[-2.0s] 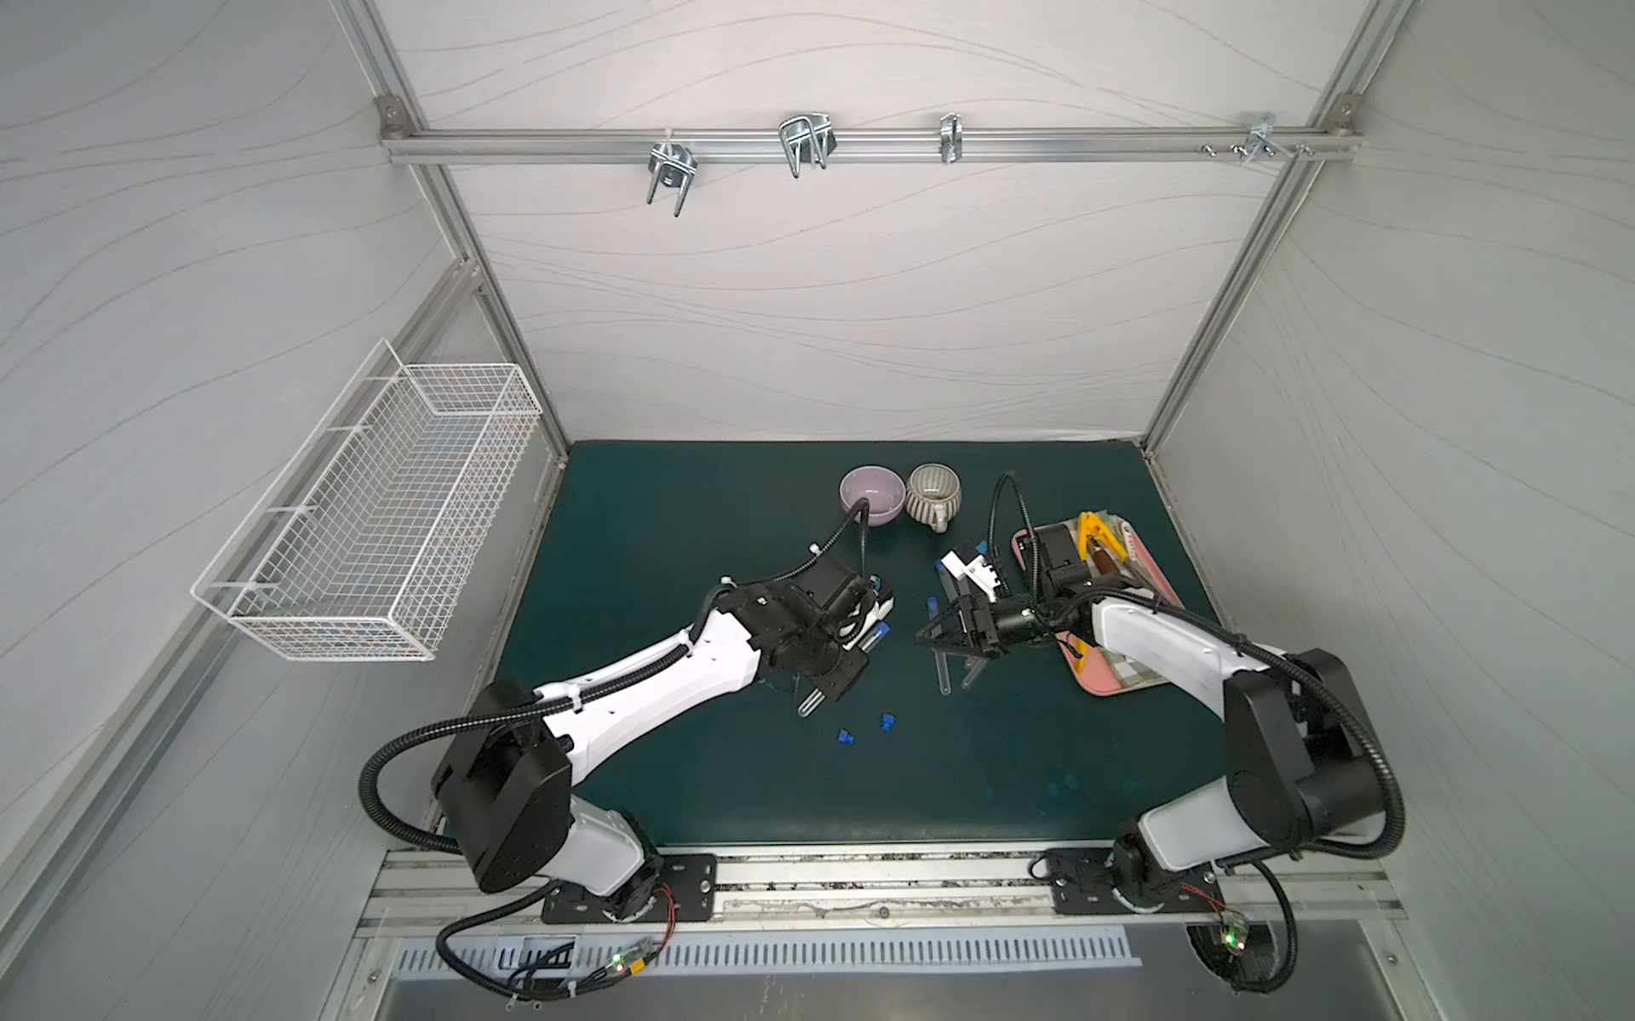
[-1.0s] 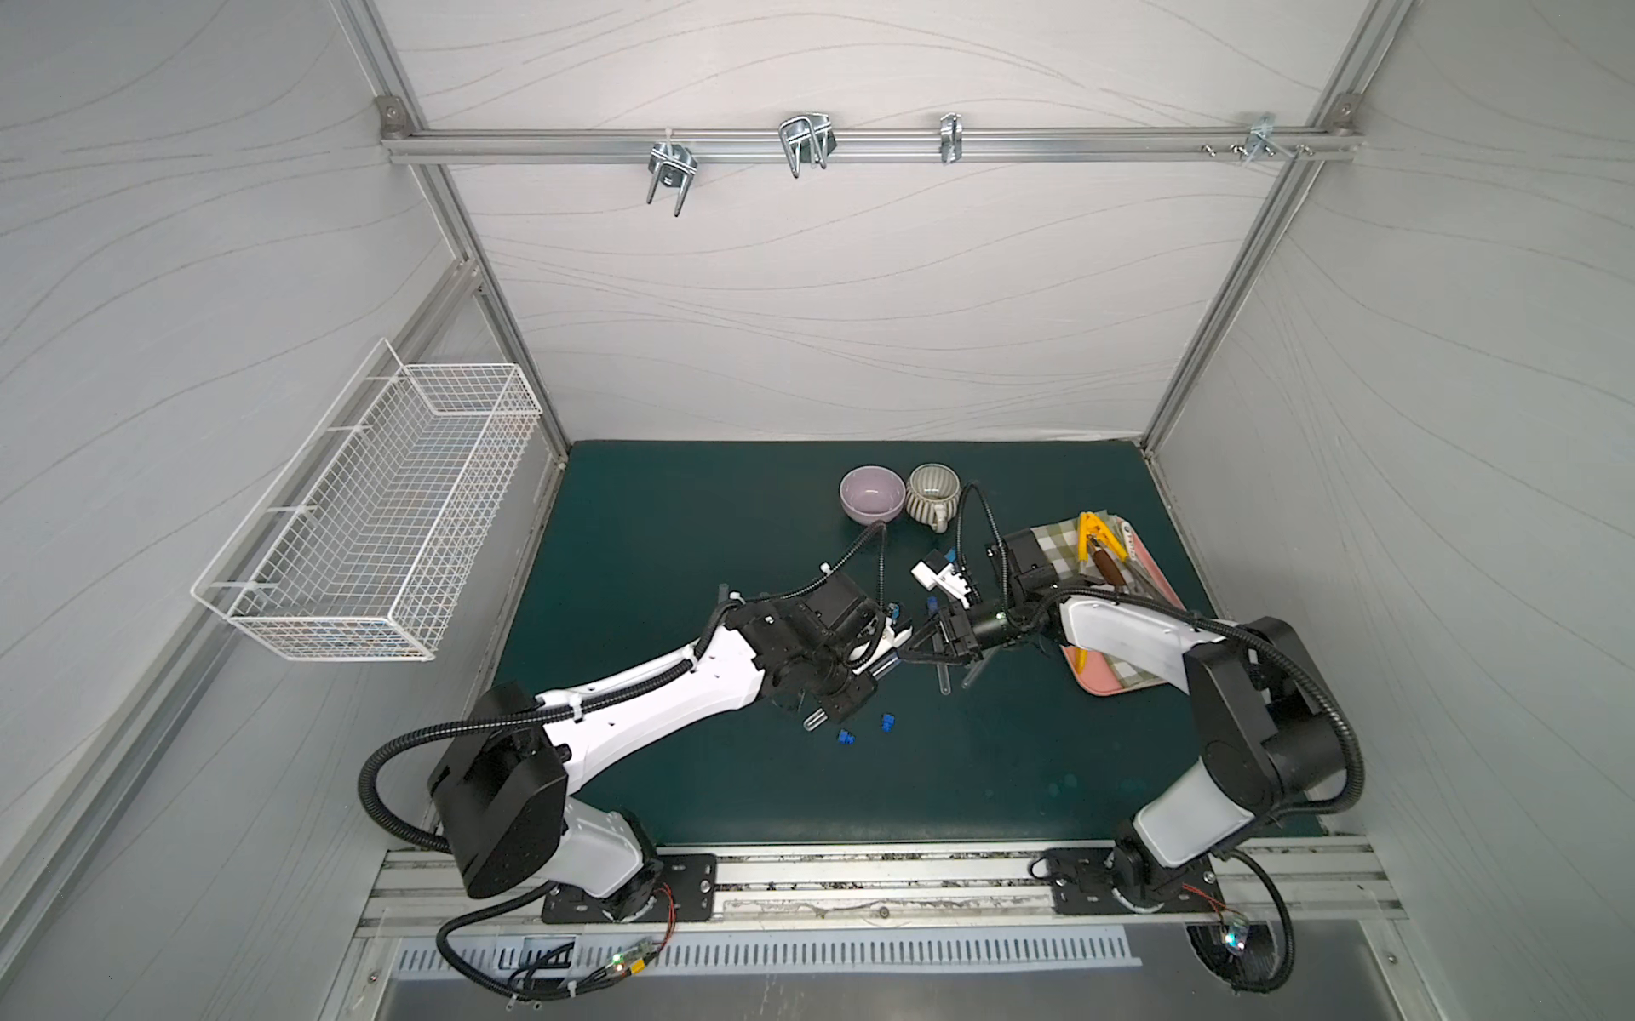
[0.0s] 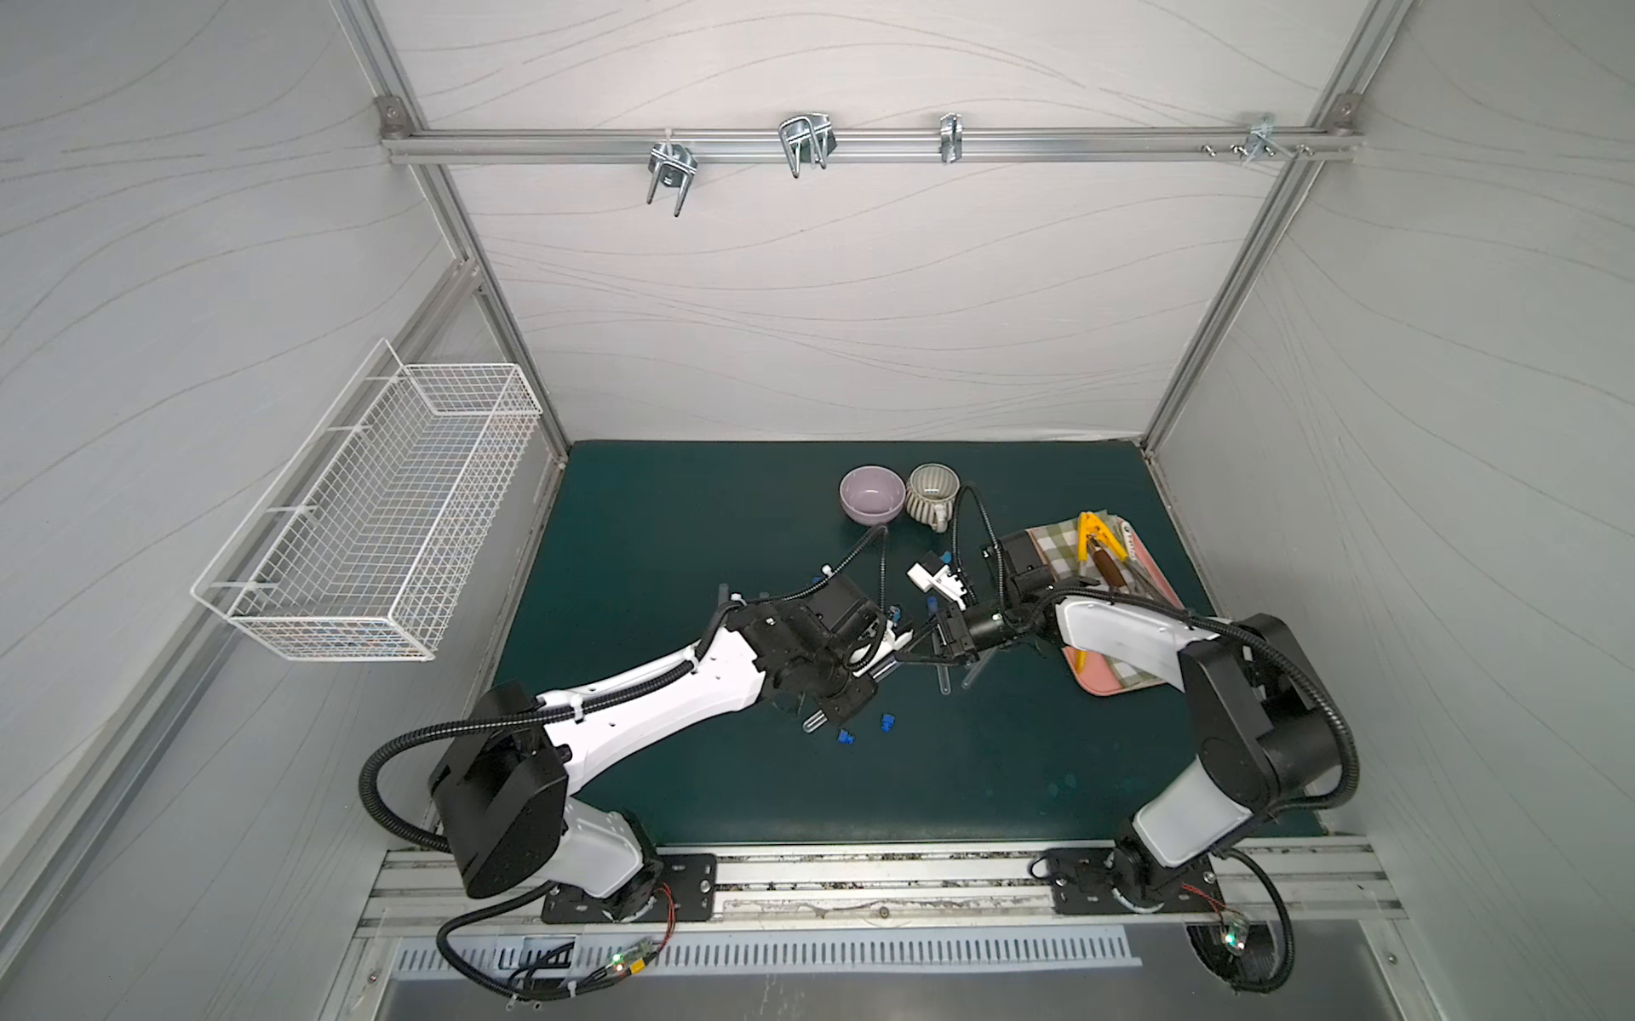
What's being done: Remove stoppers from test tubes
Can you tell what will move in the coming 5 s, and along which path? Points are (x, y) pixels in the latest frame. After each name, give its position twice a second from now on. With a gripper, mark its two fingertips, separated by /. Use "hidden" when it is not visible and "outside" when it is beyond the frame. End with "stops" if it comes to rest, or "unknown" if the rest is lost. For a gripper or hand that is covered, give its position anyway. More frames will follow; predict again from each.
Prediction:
clear test tube: (848, 694) (848, 694) (854, 688) (853, 686) (849, 684) (820, 652) (798, 629) stops
blue stopper: (897, 659) (897, 659) (905, 650) (914, 642) (923, 635) (919, 668) (915, 698) (915, 706) (915, 710) (908, 707) (893, 703)
left gripper: (846, 687)/(856, 697) (846, 687)/(856, 697) (852, 680)/(862, 691) (851, 678)/(861, 688) (849, 677)/(859, 687) (817, 646)/(829, 653) (793, 623)/(806, 628) (789, 625)/(801, 628) (784, 625)/(801, 628) (782, 618)/(803, 621) (789, 605)/(812, 608)
right gripper: (894, 653)/(899, 664) (894, 653)/(899, 664) (902, 645)/(907, 655) (912, 637)/(917, 647) (921, 629)/(926, 640) (915, 663)/(923, 672) (910, 693)/(920, 700) (911, 701)/(920, 709) (911, 704)/(920, 712) (907, 700)/(919, 709) (903, 689)/(915, 699)

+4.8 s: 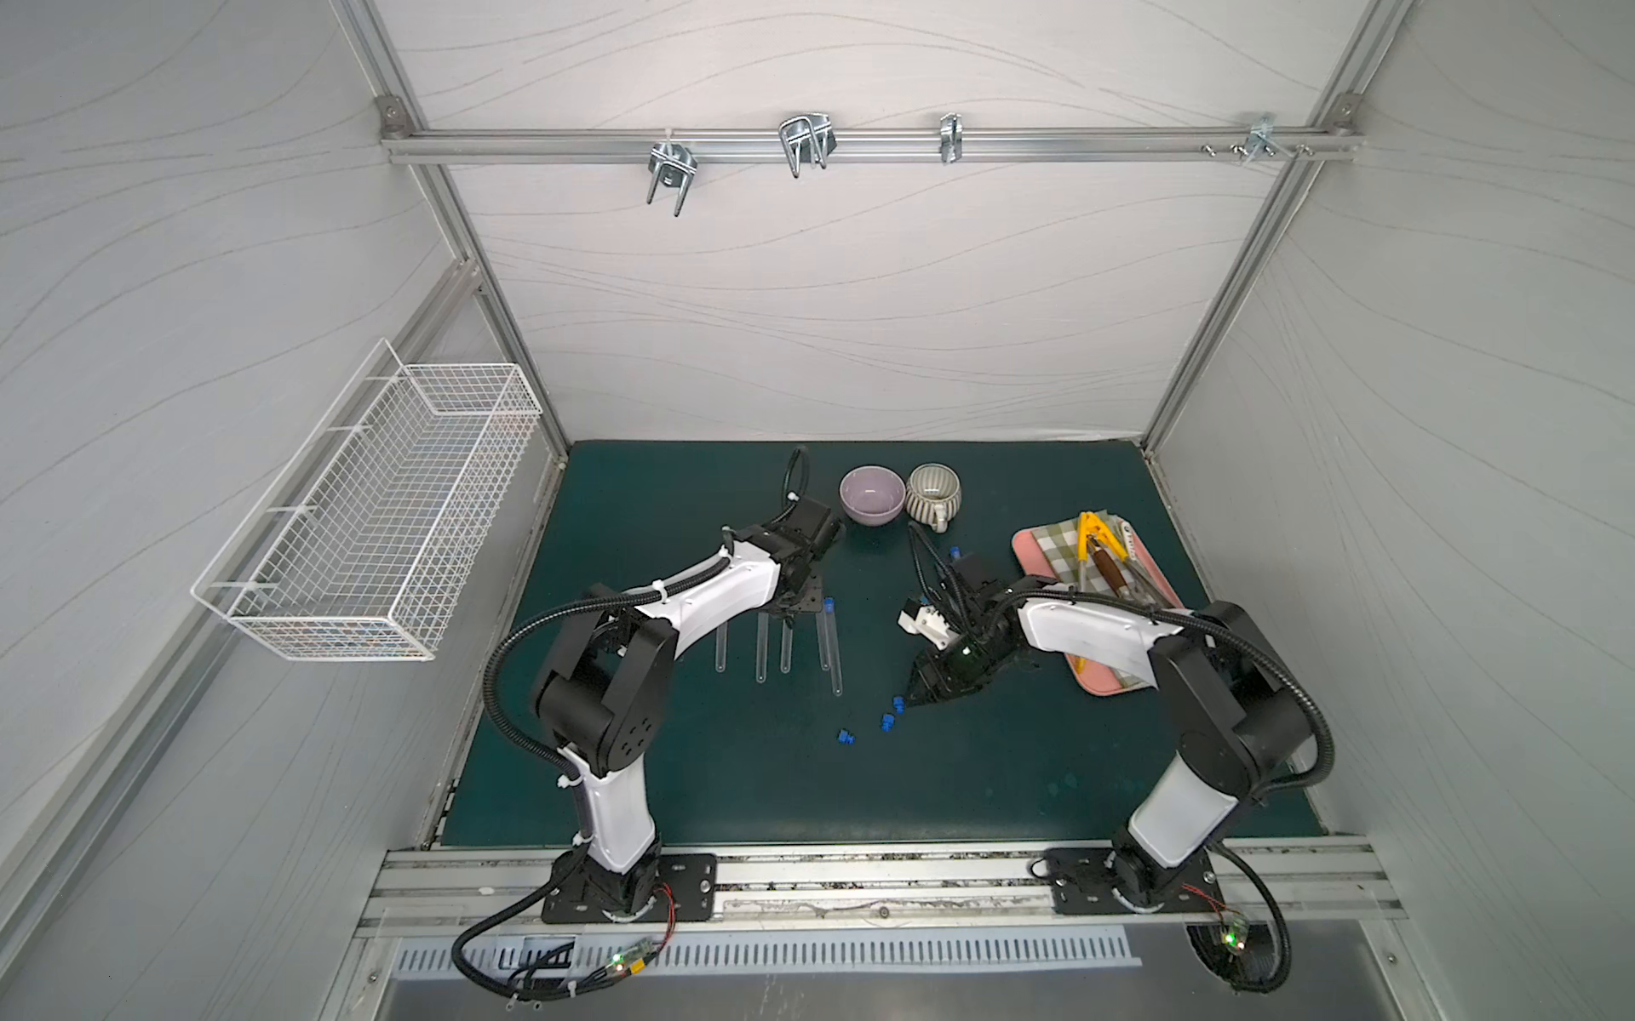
clear test tube: (823, 633) (823, 633) (823, 633) (823, 633) (823, 633) (820, 633) (822, 627) (824, 621) (832, 635) (848, 678) (852, 690)
blue stopper: hidden hidden hidden hidden hidden hidden hidden hidden (868, 588) (892, 640) (900, 656)
left gripper: (782, 607)/(805, 610) (800, 602)/(823, 605) (805, 613)/(828, 615) (807, 620)/(830, 623) (812, 628)/(830, 628) (815, 625)/(828, 625) (818, 619)/(831, 622) (821, 614)/(834, 619) (829, 627)/(841, 636) (845, 670)/(855, 680) (849, 683)/(859, 693)
right gripper: (904, 694)/(917, 704) (902, 682)/(912, 692) (902, 676)/(912, 687) (907, 671)/(917, 682) (910, 669)/(920, 679) (915, 666)/(925, 676) (920, 656)/(929, 668) (924, 647)/(933, 659) (922, 642)/(930, 655) (909, 645)/(917, 658) (901, 649)/(907, 661)

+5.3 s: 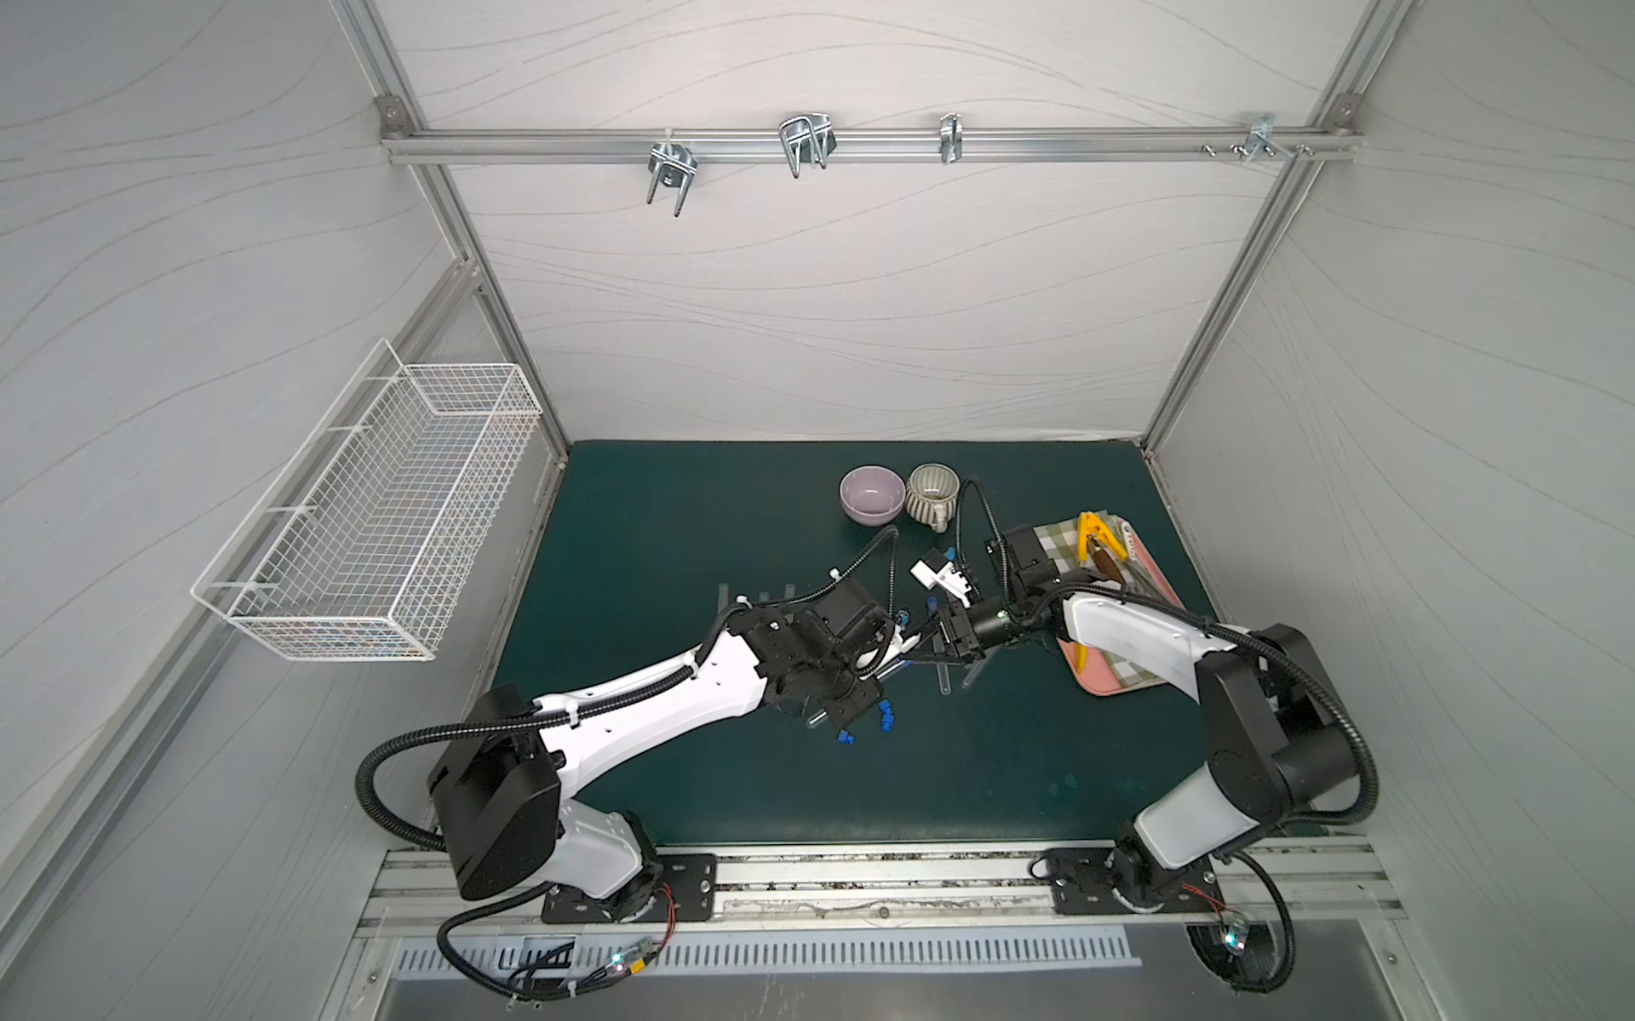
clear test tube: (853, 692) (853, 692) (853, 692) (853, 690) (856, 686) (860, 683) (857, 683) (838, 670) (812, 646) stops
blue stopper: (902, 656) (902, 656) (902, 656) (902, 654) (906, 651) (910, 647) (913, 645) (917, 659) (920, 684) (920, 704) (917, 712)
left gripper: (851, 684)/(861, 694) (851, 684)/(861, 694) (851, 684)/(861, 694) (851, 682)/(861, 692) (853, 679)/(864, 689) (857, 675)/(867, 685) (856, 675)/(866, 685) (836, 662)/(847, 670) (807, 638)/(820, 643) stops
right gripper: (899, 651)/(904, 661) (899, 651)/(904, 661) (899, 651)/(904, 661) (901, 649)/(906, 659) (905, 646)/(910, 656) (908, 642)/(913, 652) (912, 638)/(917, 648) (916, 652)/(922, 661) (917, 679)/(925, 687) (915, 699)/(925, 707) (912, 707)/(922, 715)

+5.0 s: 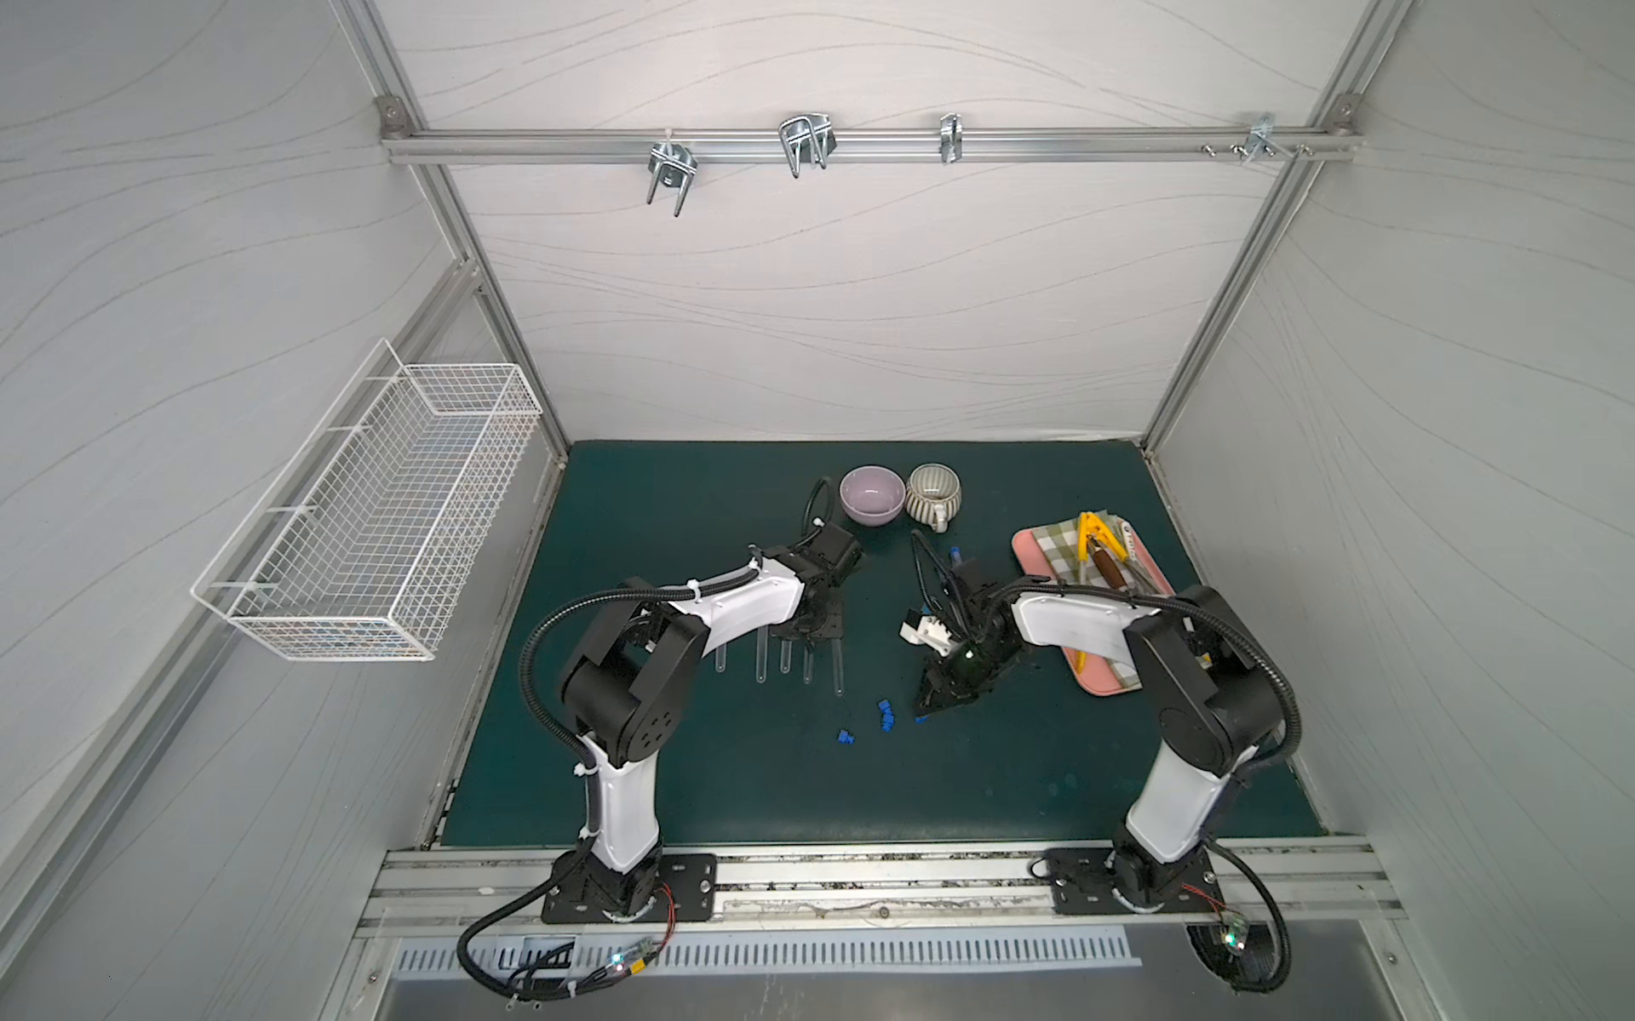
blue stopper: (917, 712) (908, 706) (894, 696) stops
clear test tube: (838, 653) (838, 653) (838, 653) (838, 653) (838, 653) (838, 653) (833, 653) (838, 647) (833, 656) (833, 687) (836, 691)
blue stopper: hidden hidden hidden hidden hidden hidden hidden hidden (862, 602) (877, 642) (883, 651)
left gripper: (807, 636)/(820, 638) (804, 636)/(820, 638) (803, 630)/(825, 633) (812, 624)/(835, 627) (825, 623)/(848, 625) (828, 633)/(848, 636) (830, 633)/(843, 636) (837, 628)/(849, 632) (836, 636)/(849, 642) (841, 670)/(851, 680) (844, 676)/(855, 686)
right gripper: (912, 707)/(922, 715) (910, 705)/(920, 714) (907, 697)/(918, 707) (910, 683)/(920, 693) (915, 669)/(925, 679) (915, 671)/(925, 682) (917, 669)/(927, 679) (920, 666)/(931, 676) (920, 655)/(927, 668) (907, 641)/(915, 654) (896, 645)/(904, 658)

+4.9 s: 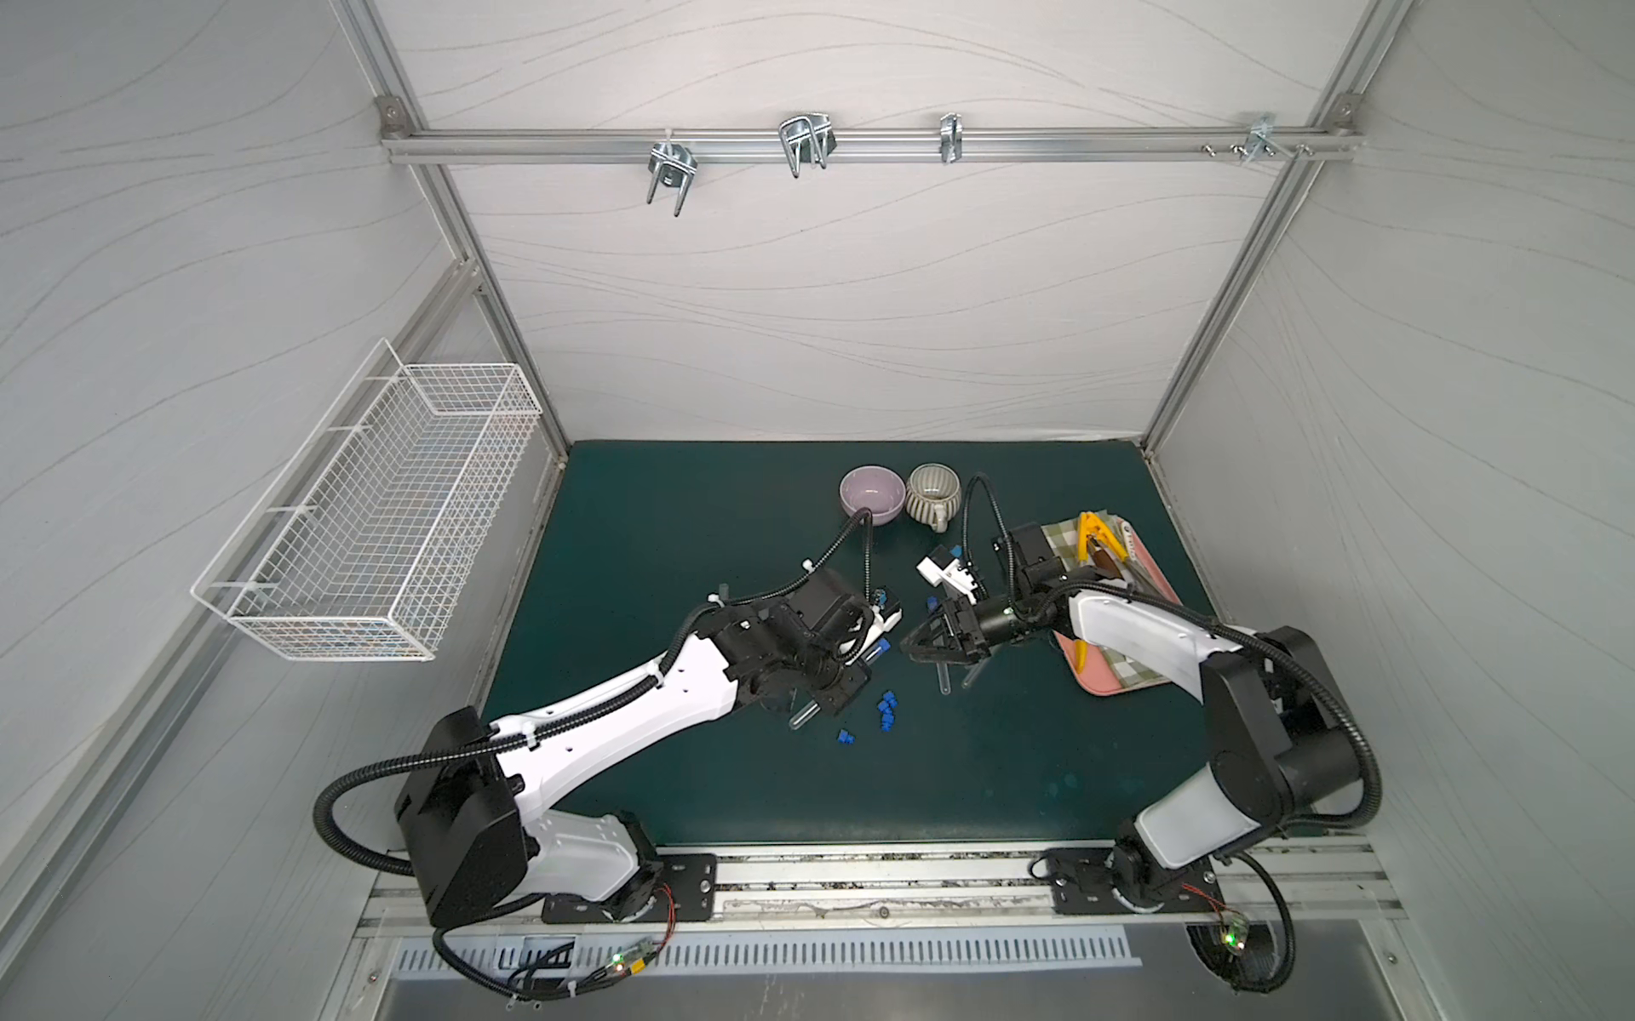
clear test tube: (835, 689) (838, 697) (841, 699) (841, 699) (841, 699) (851, 687) (858, 676) (852, 683) (839, 662) (836, 631) (842, 633)
blue stopper: (881, 648) (887, 659) (889, 659) (889, 659) (889, 659) (899, 643) (910, 633) (922, 629) (931, 643) (931, 674) (924, 699)
left gripper: (843, 674)/(853, 684) (849, 682)/(859, 692) (851, 684)/(861, 694) (851, 684)/(861, 694) (851, 684)/(861, 694) (858, 671)/(869, 682) (866, 661)/(876, 671) (860, 665)/(870, 676) (845, 643)/(857, 652) (838, 613)/(851, 618) (840, 615)/(853, 618)
right gripper: (899, 643)/(907, 656) (886, 651)/(894, 664) (886, 653)/(892, 664) (886, 653)/(892, 664) (886, 653)/(892, 664) (897, 638)/(904, 648) (907, 628)/(915, 638) (920, 624)/(925, 634) (928, 637)/(933, 648) (926, 669)/(934, 679) (919, 694)/(928, 702)

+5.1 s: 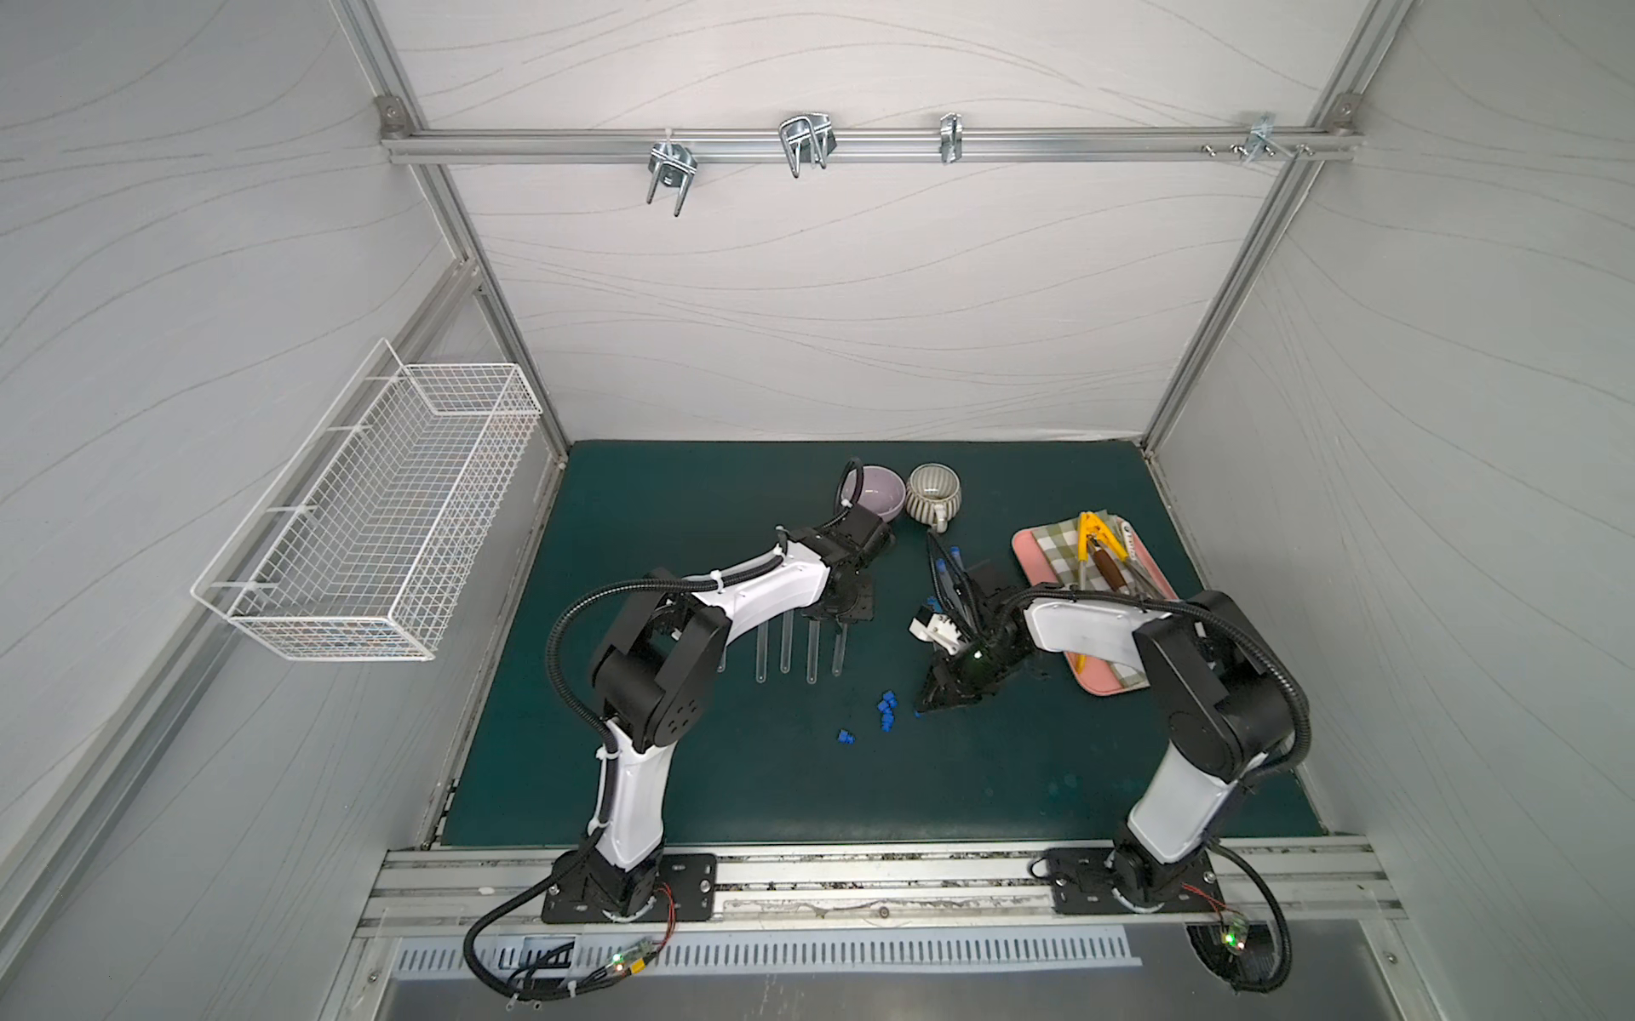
clear test tube with blue stopper: (938, 646) (938, 646) (938, 646) (938, 646) (938, 646) (938, 646) (938, 646) (934, 645) (915, 636) (889, 615) (866, 620)
left gripper: (841, 615)/(853, 618) (835, 623)/(848, 625) (830, 620)/(853, 623) (863, 625)/(886, 628) (895, 629)/(918, 633) (927, 633)/(950, 638) (929, 642)/(948, 644) (926, 646)/(942, 647) (907, 634)/(922, 639) (881, 613)/(897, 620) (861, 618)/(871, 628)
right gripper: (917, 699)/(927, 707) (912, 702)/(920, 710) (907, 697)/(917, 707) (937, 670)/(946, 682) (967, 642)/(975, 656) (996, 615)/(1004, 630) (998, 617)/(1005, 632) (999, 618)/(1007, 633) (998, 618)/(1006, 633) (996, 618)/(1004, 633) (958, 618)/(966, 633)

